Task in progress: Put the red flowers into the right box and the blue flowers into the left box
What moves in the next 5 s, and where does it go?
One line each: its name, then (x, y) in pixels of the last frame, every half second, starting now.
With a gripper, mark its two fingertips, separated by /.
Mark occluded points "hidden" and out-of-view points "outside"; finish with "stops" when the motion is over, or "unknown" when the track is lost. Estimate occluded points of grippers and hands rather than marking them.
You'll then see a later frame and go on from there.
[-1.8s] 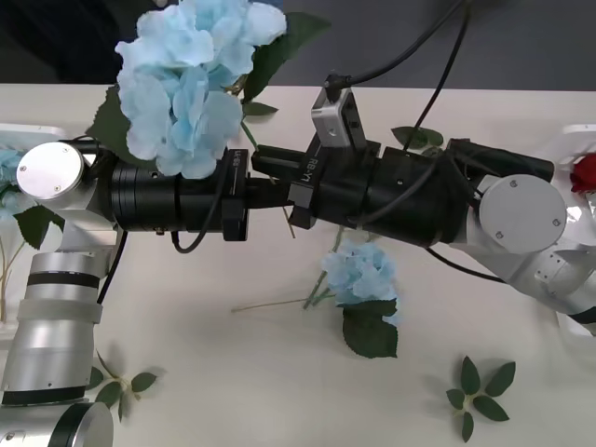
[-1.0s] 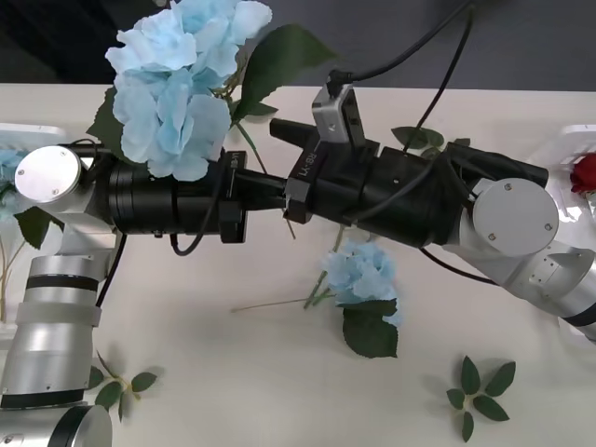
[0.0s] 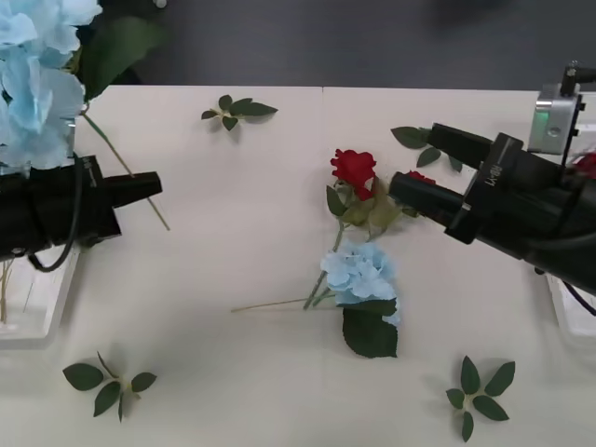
blue hydrangea: (51, 86) (9, 172) (5, 261) hidden hidden (3, 207) (11, 200) (10, 202) hidden (9, 203) (9, 203)
long-stemmed red rose: (382, 226) (382, 226) (382, 226) (382, 226) (382, 226) (382, 226) (382, 226) (382, 226) (383, 229) (383, 230) (393, 213)
robot's left gripper: (155, 181)/(155, 181) (53, 195)/(52, 195) (7, 236)/(7, 236) outside outside (3, 261)/outside (21, 228)/outside (72, 205)/(9, 201) (180, 243)/(144, 203) (249, 280)/(237, 228) (302, 305)/(295, 254)
robot's right gripper: (396, 176)/(430, 133) (425, 160)/(448, 145) (413, 176)/(449, 188) (346, 218)/(394, 234) (347, 201)/(390, 230) (363, 209)/(404, 242) (361, 220)/(401, 251) (363, 217)/(398, 250) (364, 211)/(396, 240) (383, 231)/(385, 232) (399, 214)/(399, 214)

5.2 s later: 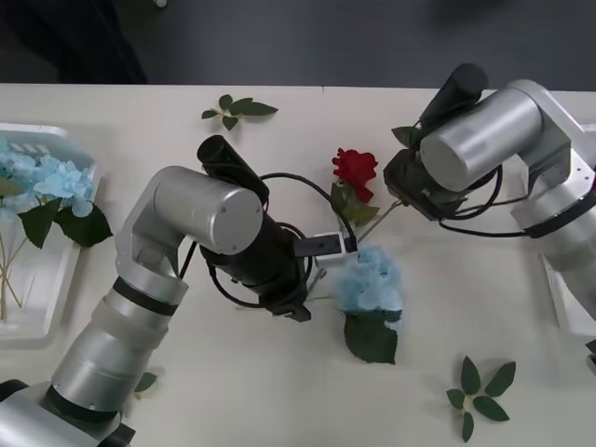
blue hydrangea: (357, 303) (359, 306) (359, 305) (340, 293) (321, 281) (291, 269) (232, 282) (209, 308) stops
long-stemmed red rose: (400, 202) (456, 181) (521, 183) (500, 205) (478, 228) (461, 247) stops
robot's left gripper: (307, 313)/(302, 261) (311, 322)/(305, 272) (314, 318)/(312, 290) (313, 305)/(313, 304) (312, 285)/(312, 285) (239, 253)/(239, 253) (191, 259)/(190, 258) (193, 280)/(179, 234) (133, 289)/(123, 230) (137, 326)/(132, 269) (161, 333)/(155, 282)
robot's right gripper: (406, 196)/(407, 196) (464, 179)/(464, 179) (522, 185)/(522, 185) (510, 218)/(511, 218) (476, 224)/(489, 223) (470, 220)/(494, 219) (484, 236)/(510, 235) (489, 295)/(516, 293) (480, 267)/(505, 266) (470, 268)/(493, 268) (460, 274)/(482, 274)

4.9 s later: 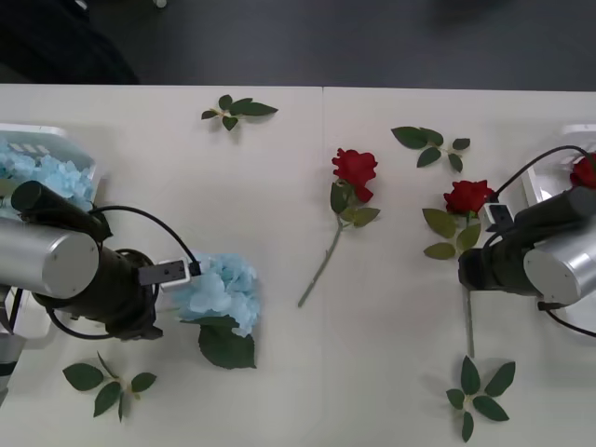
blue hydrangea: (209, 308) (210, 309) (210, 310) (156, 267) (102, 223) (39, 184) (3, 154) hidden (3, 300) stops
long-stemmed red rose: (461, 247) (460, 247) (456, 249) (508, 217) (559, 186) hidden hidden hidden hidden hidden hidden
robot's left gripper: (158, 331)/(153, 279) (171, 336)/(163, 287) (168, 318)/(166, 305) (172, 305)/(171, 305) (117, 253)/(117, 253) outside outside outside outside outside (20, 241)/outside
robot's right gripper: (463, 274)/(486, 274) (448, 271)/(469, 271) (461, 271)/(461, 271) (462, 273)/(463, 273) (528, 227)/(529, 227) outside outside outside outside (575, 188)/outside (392, 225)/(434, 235)

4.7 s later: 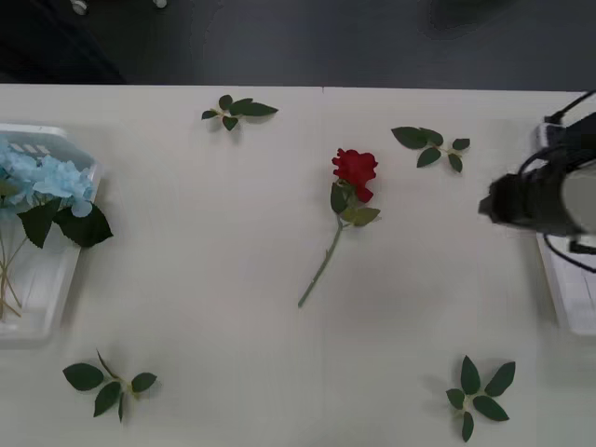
red rose: (346, 211) (346, 211) (346, 211) (346, 211) (346, 211) (346, 211) (346, 211) (346, 211) (346, 211) (347, 212) (361, 216)
robot's left gripper: outside (59, 260)/(4, 243) (81, 270)/(61, 222) (103, 263)/(101, 213) (106, 252)/(106, 198) (107, 247)/(105, 187) stops
robot's right gripper: (491, 206)/(538, 216) (370, 221)/(409, 235) (367, 219)/(402, 234) (338, 218)/(374, 233) (308, 231)/(344, 243) (321, 236)/(357, 246) (323, 241)/(358, 252) (309, 252)/(343, 266) (310, 247)/(342, 264) (323, 242)/(343, 254) (340, 248)/(340, 248)

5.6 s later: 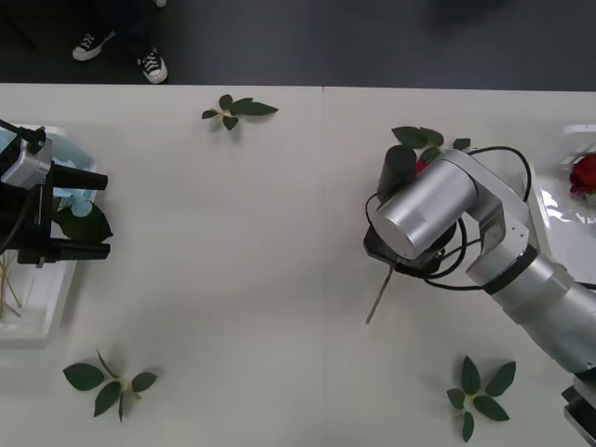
red rose: (406, 223) (420, 215) (524, 180) hidden hidden hidden hidden (590, 191) (587, 203) (575, 207) hidden
robot's right gripper: (393, 258)/(393, 258) (414, 254)/(414, 254) (500, 227)/(500, 227) outside outside outside outside outside outside outside (441, 253)/(483, 264)

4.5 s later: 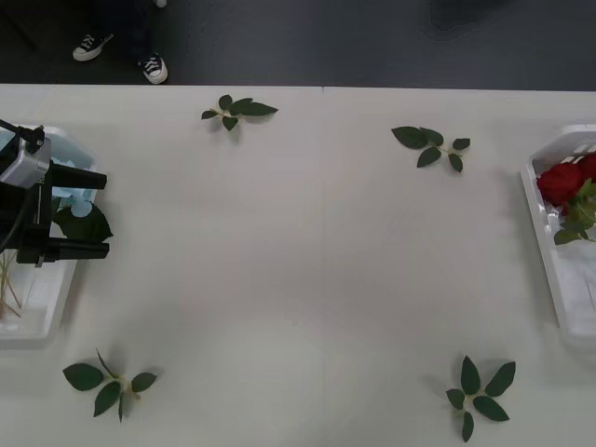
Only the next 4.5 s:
robot's right gripper: outside (441, 253)/(483, 264) (370, 205)/(407, 224) (365, 189)/(389, 225) (370, 201)/(392, 237) (369, 202)/(392, 238) (401, 233)/(425, 215) (411, 275)/(420, 220) (404, 276)/(409, 217) (393, 279)/(397, 220)

